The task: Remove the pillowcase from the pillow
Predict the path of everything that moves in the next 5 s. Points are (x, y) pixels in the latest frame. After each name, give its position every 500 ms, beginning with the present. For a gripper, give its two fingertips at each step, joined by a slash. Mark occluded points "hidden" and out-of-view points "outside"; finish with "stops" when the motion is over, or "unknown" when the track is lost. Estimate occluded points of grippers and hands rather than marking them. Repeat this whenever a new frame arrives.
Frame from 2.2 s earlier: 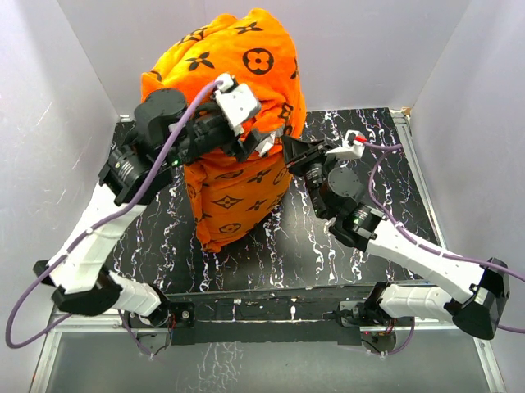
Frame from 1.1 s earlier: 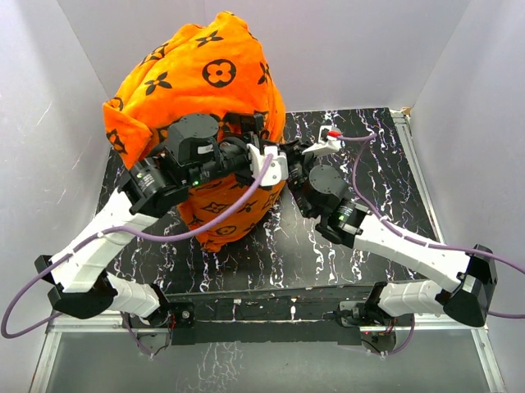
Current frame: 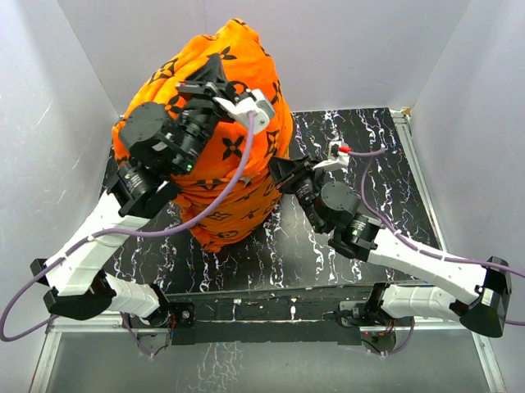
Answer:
orange patterned pillowcase: (212, 137) (227, 137) (206, 133) (193, 132) (192, 132) (192, 132) (191, 132) (193, 129) (202, 135) (212, 140) (221, 145)
white pillow: hidden hidden hidden hidden (200, 141) hidden (201, 142) (203, 141) (211, 145) (220, 150) (228, 154)
robot's left gripper: (220, 55)/(221, 57) (209, 29)/(211, 30) (257, 106)/(271, 154) (236, 130)/(248, 163) (220, 101)/(244, 141) (236, 112)/(253, 149) (224, 85)/(235, 114) (215, 64)/(222, 81) (245, 88)/(246, 90) (260, 122)/(261, 124) (264, 126)/(265, 128)
robot's right gripper: (268, 156)/(270, 157) (283, 163)/(284, 163) (257, 149)/(259, 149) (250, 148)/(251, 148) (249, 149)/(250, 149) (252, 151)/(253, 151) (256, 151)/(257, 151) (259, 154)/(260, 154) (275, 160)/(277, 160) (279, 156)/(306, 140) (247, 167)/(271, 141)

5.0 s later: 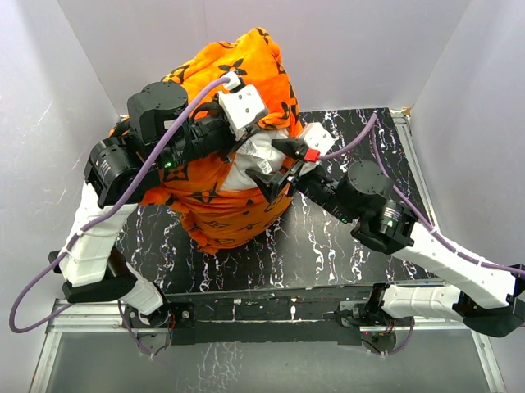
orange patterned pillowcase: (221, 145) (217, 143) (213, 142) (212, 140) (227, 145) (230, 154) (234, 163) (235, 163) (233, 164) (231, 165) (225, 163)
white pillow: (228, 154) (225, 153) (221, 151) (223, 149) (236, 153) (238, 162) (243, 171) (244, 171) (241, 173) (239, 174) (233, 174)
robot's left gripper: (263, 126)/(265, 128) (264, 129)/(265, 131) (262, 124)/(263, 127) (265, 109)/(266, 112) (277, 89)/(279, 91) (274, 104)/(276, 106) (273, 135)/(275, 137) (275, 139)/(276, 141) (275, 143)/(276, 145) (266, 153)/(267, 155) (262, 164)/(262, 166)
robot's right gripper: (246, 168)/(270, 141) (247, 158)/(271, 127) (242, 145)/(245, 141) (237, 167)/(239, 165) (252, 189)/(254, 187) (254, 207)/(256, 204) (256, 228)/(269, 203) (277, 199)/(295, 171) (261, 192)/(279, 166) (268, 187)/(286, 161) (259, 172)/(266, 162)

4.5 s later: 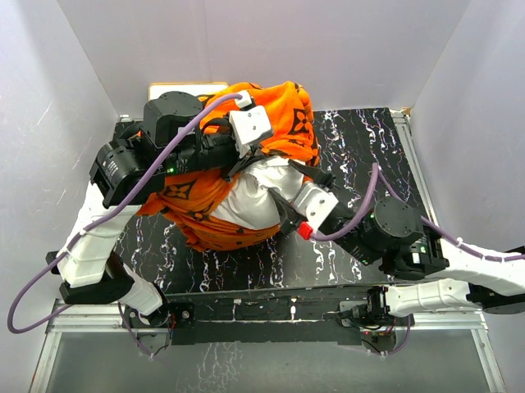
orange patterned pillowcase: (231, 165) (225, 163) (221, 162) (221, 155) (227, 151) (221, 153) (221, 154) (221, 156) (220, 153) (222, 150) (226, 151)
white pillow: (239, 174) (233, 174) (229, 172) (234, 165) (240, 162) (237, 164) (236, 166) (236, 169) (235, 164) (238, 161) (247, 162)
robot's left gripper: (266, 153)/(267, 155) (262, 164)/(262, 166) (252, 146)/(253, 148) (266, 121)/(268, 123) (269, 118)/(270, 120) (256, 131)/(257, 133) (258, 143)/(258, 145) (258, 148)/(259, 150) (251, 134)/(252, 136) (248, 105)/(249, 107) (237, 94)/(238, 96)
robot's right gripper: (268, 187)/(286, 161) (259, 172)/(265, 163) (241, 182)/(243, 180) (240, 202)/(242, 199) (265, 215)/(267, 213) (251, 231)/(270, 195) (258, 201)/(289, 155) (235, 203)/(254, 168) (246, 184)/(248, 180) (261, 182)/(263, 179) (278, 188)/(281, 185)

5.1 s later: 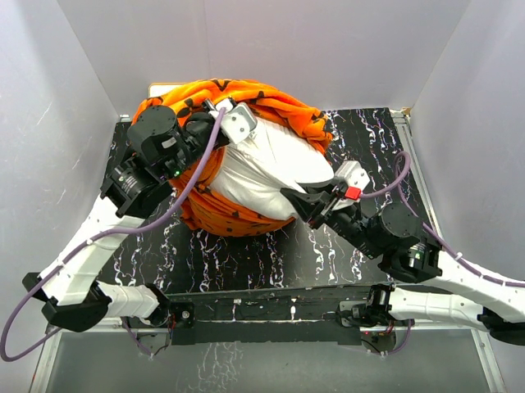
orange patterned pillowcase: (227, 151) (228, 158) (221, 161) (220, 163) (220, 164) (219, 163) (219, 159) (220, 153) (220, 147) (220, 142) (229, 146)
white pillow: (250, 163) (247, 167) (238, 170) (238, 172) (237, 174) (236, 173) (234, 168) (235, 162) (235, 155) (235, 151) (243, 159)
robot's left gripper: (235, 98)/(236, 100) (215, 121)/(216, 122) (228, 135)/(229, 137) (227, 143)/(228, 144) (224, 145)/(225, 146) (204, 132)/(217, 153) (176, 130)/(197, 159) (186, 140)/(202, 166) (186, 134)/(189, 137) (179, 113)/(182, 116) (175, 90)/(178, 92)
robot's right gripper: (282, 189)/(285, 186) (269, 185)/(286, 162) (206, 198)/(222, 156) (202, 180)/(219, 136) (211, 199)/(222, 163) (215, 164)/(216, 161) (215, 153)/(217, 150) (221, 144)/(223, 141) (224, 140)/(226, 137) (224, 136)/(226, 133) (232, 153)/(235, 150)

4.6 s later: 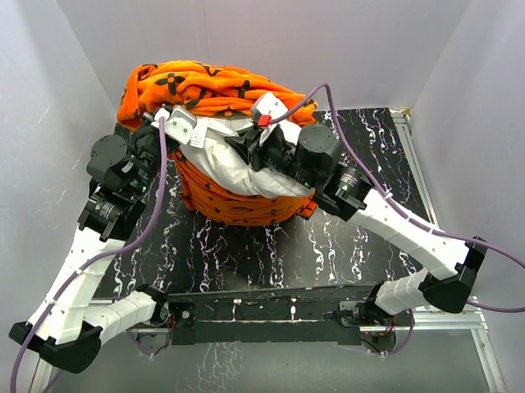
orange patterned pillowcase: (221, 141) (231, 147) (242, 154) (250, 160) (247, 160) (248, 161) (249, 162) (248, 164) (244, 168) (245, 170) (253, 170)
white pillow: (235, 151) (246, 162) (256, 173) (264, 183) (260, 187) (257, 190) (258, 191) (257, 198) (255, 209) (256, 213) (259, 212)
robot's left gripper: (171, 100)/(175, 103) (179, 88)/(182, 90) (199, 90)/(202, 92) (213, 109)/(215, 110) (217, 119)/(219, 121) (217, 126)/(218, 127) (218, 132)/(219, 133) (217, 131)/(219, 132) (219, 138)/(221, 139) (212, 117)/(214, 118) (214, 137)/(216, 138)
robot's right gripper: (226, 140)/(228, 137) (244, 161)/(246, 158) (269, 182)/(271, 179) (257, 206)/(259, 202) (228, 201)/(246, 166) (210, 175)/(234, 144) (207, 181)/(230, 149) (215, 172)/(219, 166) (204, 202)/(206, 199) (223, 228)/(223, 226) (236, 213)/(243, 197)

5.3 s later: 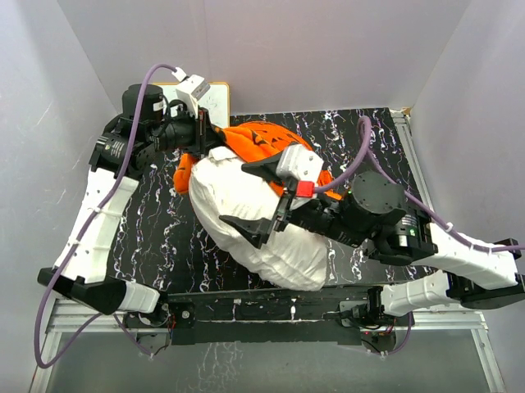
orange patterned pillowcase: (257, 170) (279, 165) (281, 167) (277, 175) (271, 189) (278, 191) (293, 178) (296, 171) (294, 168) (264, 177) (249, 178)
white pillow: (260, 212) (262, 199) (262, 196) (258, 212) (259, 229) (249, 216) (259, 201) (261, 194) (259, 189) (228, 204) (230, 195)
robot's left gripper: (227, 143)/(229, 144) (234, 154)/(235, 154) (234, 154)/(235, 155) (233, 148)/(234, 148) (236, 146)/(237, 147) (231, 172)/(232, 173) (230, 166)/(231, 167) (228, 162)/(229, 163) (221, 155)/(222, 156) (195, 124)/(196, 125) (170, 106)/(203, 127)
robot's right gripper: (217, 215)/(238, 168) (199, 233)/(217, 193) (209, 227)/(220, 197) (204, 213)/(205, 209) (199, 222)/(200, 218) (221, 169)/(222, 166) (205, 273)/(211, 229) (211, 258)/(216, 225) (212, 221)/(213, 218) (199, 195)/(200, 192) (221, 161)/(222, 159)

